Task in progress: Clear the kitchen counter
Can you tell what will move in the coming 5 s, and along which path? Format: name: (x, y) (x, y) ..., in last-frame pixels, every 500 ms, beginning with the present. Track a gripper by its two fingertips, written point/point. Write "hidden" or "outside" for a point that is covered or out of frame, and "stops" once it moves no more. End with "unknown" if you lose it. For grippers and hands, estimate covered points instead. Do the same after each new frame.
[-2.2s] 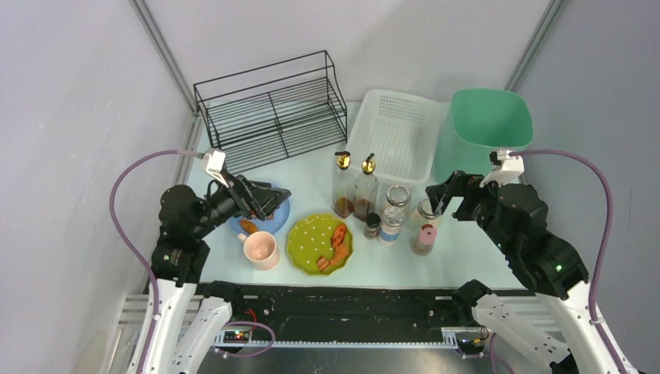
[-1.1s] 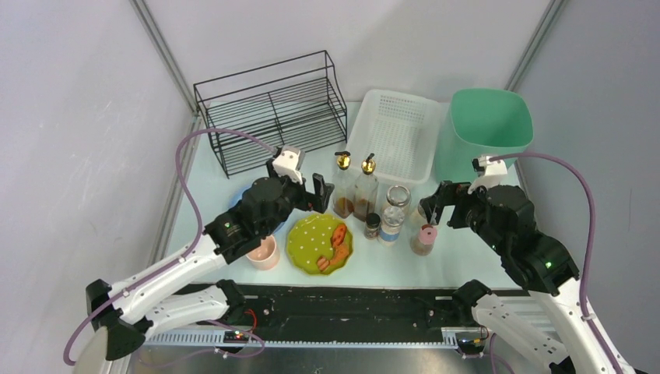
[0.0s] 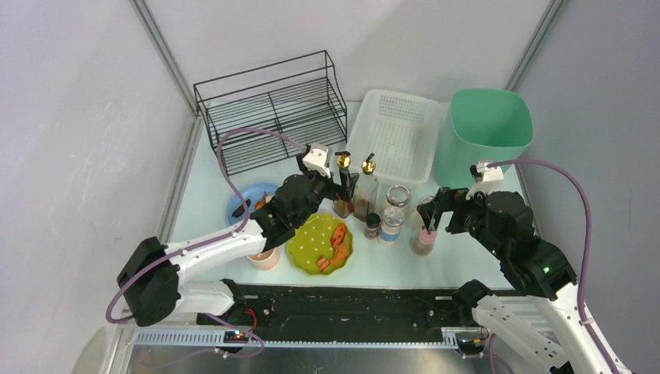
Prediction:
glass oil bottle with gold spout: (342, 187) (342, 187) (337, 180) (312, 149) (285, 105) (260, 66) (244, 55) (240, 50) (238, 44) (238, 48) (248, 58)
robot's left gripper: (330, 164)/(358, 173) (337, 161)/(356, 167) (332, 155)/(341, 157) (305, 124)/(316, 126) (255, 49)/(267, 47) (237, 22)/(248, 19) (214, 18)/(224, 14) (208, 16)/(217, 11) (201, 14)/(210, 9) (205, 20)/(214, 16) (228, 33)/(237, 31)
robot's right gripper: (419, 206)/(450, 202) (416, 209)/(446, 204) (415, 209)/(445, 204) (414, 209)/(444, 204) (415, 210)/(444, 205) (407, 216)/(433, 209) (394, 224)/(417, 213) (389, 224)/(411, 212) stops

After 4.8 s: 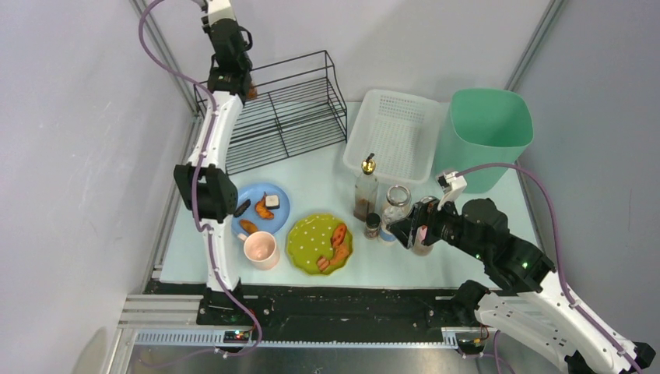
glass oil bottle with gold spout: (241, 57) (264, 62) (270, 61) stops
robot's left gripper: (217, 27)/(227, 24) (248, 35)/(257, 33) (255, 33)/(264, 31) (252, 36)/(279, 30) (238, 50)/(269, 43) (226, 71)/(259, 62) (279, 127)/(308, 132) (337, 179)/(361, 195) (348, 174)/(374, 188) (357, 169)/(383, 183) (368, 165)/(386, 174)
robot's right gripper: (387, 225)/(411, 215) (387, 226)/(410, 216) (386, 228)/(410, 218) (389, 228)/(411, 218) (393, 228)/(416, 219) (400, 231)/(424, 225) (411, 235)/(437, 230) (417, 234)/(444, 230) (417, 236)/(445, 231) (421, 238)/(448, 233) (422, 239)/(449, 234)

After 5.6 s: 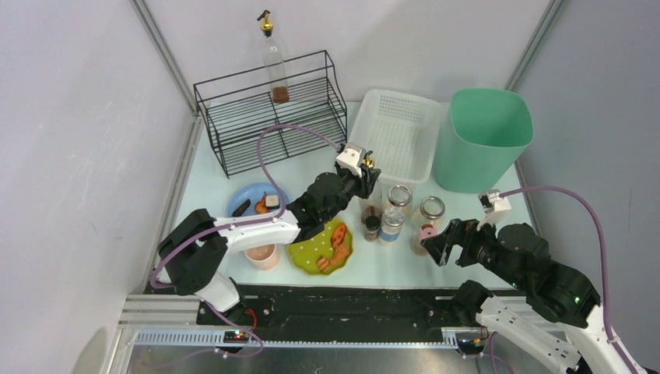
glass oil bottle with gold spout: (369, 191) (353, 184) (323, 139) (269, 93) (243, 62) (238, 45) (233, 46) (235, 59) (240, 69) stops
robot's left gripper: (371, 165)/(380, 169) (358, 161)/(367, 165) (321, 104)/(332, 107) (254, 59)/(266, 58) (217, 27)/(229, 25) (214, 10)/(225, 6) (205, 17)/(215, 13) (216, 35)/(226, 32) (225, 44)/(235, 41) (223, 52)/(248, 45) (217, 55)/(248, 47)
robot's right gripper: (423, 240)/(450, 235) (422, 240)/(449, 235) (419, 239)/(445, 233) (415, 237)/(440, 231) (407, 236)/(432, 229) (398, 233)/(422, 224) (390, 231)/(415, 223) (388, 231)/(412, 223) (389, 232)/(413, 223) (391, 231)/(415, 223) (394, 228)/(419, 221)

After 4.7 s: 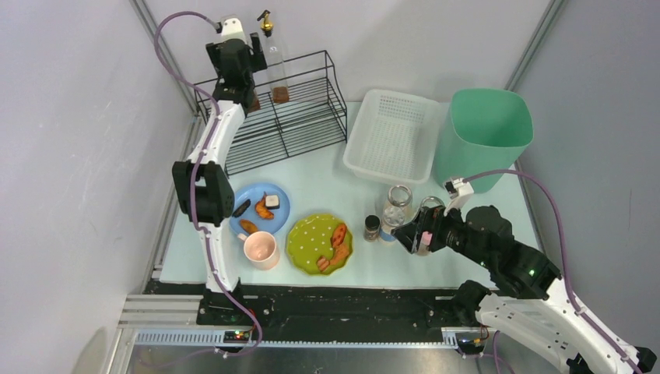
robot's left gripper: (225, 58)/(254, 51) (206, 52)/(239, 43) (215, 93)/(249, 82) (249, 153)/(280, 149) (292, 199)/(320, 203) (345, 199)/(372, 212) (382, 204)/(408, 222) (381, 207)/(407, 226) (375, 214)/(400, 232) (378, 211)/(404, 228) (382, 209)/(409, 225)
robot's right gripper: (392, 230)/(417, 222) (395, 228)/(420, 221) (401, 234)/(428, 229) (409, 232)/(439, 230) (409, 225)/(439, 223) (420, 219)/(452, 221) (432, 220)/(465, 227) (433, 222)/(465, 229) stops

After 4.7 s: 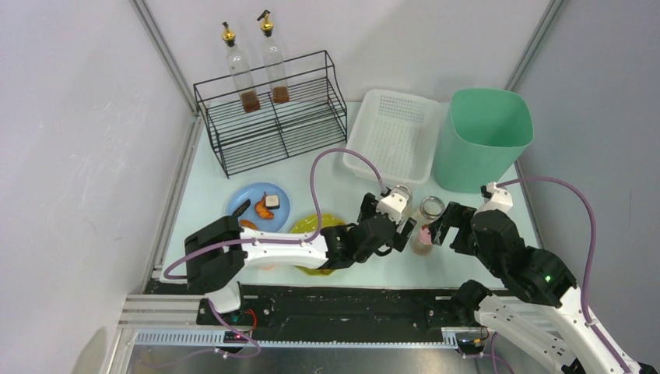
clear jar with blue label: hidden hidden hidden hidden hidden (379, 215) (375, 202) (339, 161) hidden hidden hidden
robot's left gripper: (381, 210)/(408, 227) (380, 210)/(407, 225) (382, 209)/(408, 223) (385, 210)/(410, 223) (387, 211)/(405, 220) (384, 211)/(402, 222) (377, 195)/(396, 206) (343, 152)/(365, 160) (273, 119)/(296, 118) (201, 91)/(222, 81) (192, 70)/(212, 60)
robot's right gripper: (431, 225)/(462, 232) (431, 226)/(462, 233) (430, 226)/(460, 233) (429, 227)/(459, 234) (428, 227)/(458, 234) (428, 228)/(458, 235) (428, 228)/(458, 235) (424, 225)/(454, 232) (419, 222)/(448, 227) (406, 223)/(433, 223) (395, 230)/(420, 226)

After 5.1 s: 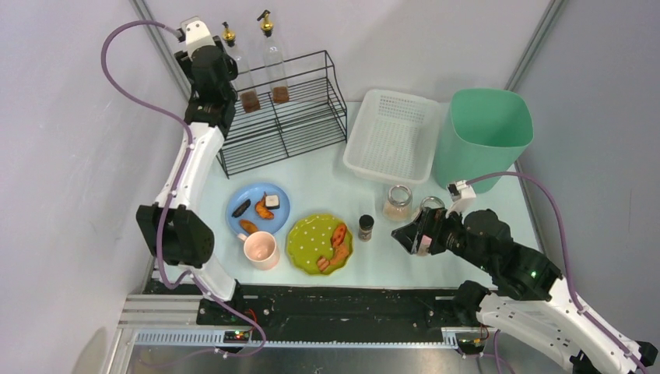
robot's left gripper: (194, 65)/(214, 56) (194, 63)/(213, 54) (183, 59)/(201, 50) (191, 67)/(209, 59) (199, 84)/(216, 76) (198, 89)/(218, 79) (188, 93)/(216, 78) (236, 108)/(267, 98) (313, 127)/(345, 132) (370, 165)/(396, 177) (391, 182)/(418, 194)
robot's right gripper: (393, 232)/(417, 227) (385, 234)/(409, 228) (378, 234)/(402, 229) (375, 235)/(400, 229) (375, 237)/(399, 230) (377, 238)/(402, 233) (386, 239)/(411, 235) (403, 240)/(429, 238) (432, 239)/(462, 243) (444, 236)/(475, 242) (445, 236)/(476, 243)

